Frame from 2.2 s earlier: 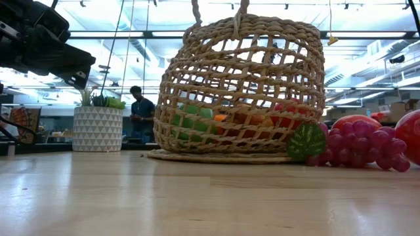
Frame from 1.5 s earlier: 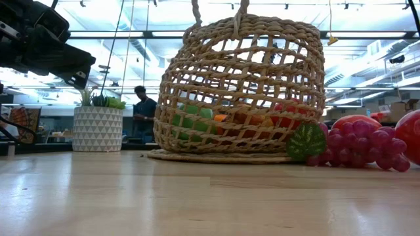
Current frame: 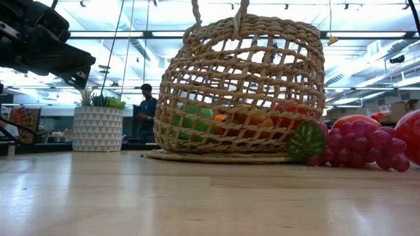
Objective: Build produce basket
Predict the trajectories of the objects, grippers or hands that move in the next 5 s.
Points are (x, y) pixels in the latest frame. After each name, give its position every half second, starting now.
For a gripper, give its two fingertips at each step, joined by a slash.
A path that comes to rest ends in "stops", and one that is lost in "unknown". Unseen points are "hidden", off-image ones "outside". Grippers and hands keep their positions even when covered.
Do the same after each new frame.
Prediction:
robot's right gripper: outside outside outside outside outside outside outside outside outside (406, 98)/outside (404, 98)/outside

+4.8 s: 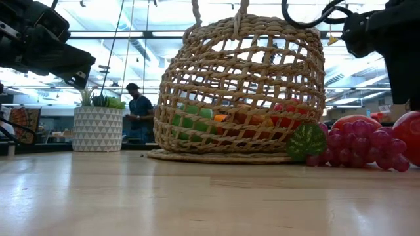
robot's right gripper: (402, 104)/outside (414, 102)/(413, 107) outside outside (393, 116)/(408, 123) (346, 113)/(363, 117) (342, 126)/(359, 128) (360, 135)/(372, 137) (416, 113)/(412, 121) outside outside

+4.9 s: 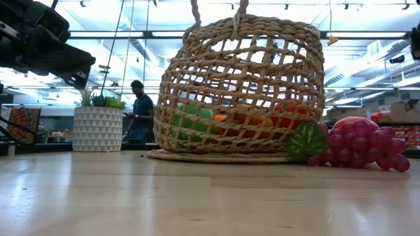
robot's right gripper: outside outside outside outside/(390, 51) outside outside outside outside outside outside outside

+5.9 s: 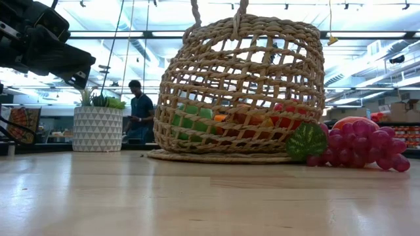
red pomegranate: hidden (258, 15) (247, 67) (248, 88) (254, 67) (260, 59) (258, 75) (257, 90) (257, 100) stops
robot's right gripper: outside (243, 4)/(253, 26) (235, 61)/(238, 69) (236, 91)/(235, 94) (239, 52)/(239, 66) (244, 46)/(251, 68) (241, 20)/(245, 45) outside outside outside outside/(406, 8)

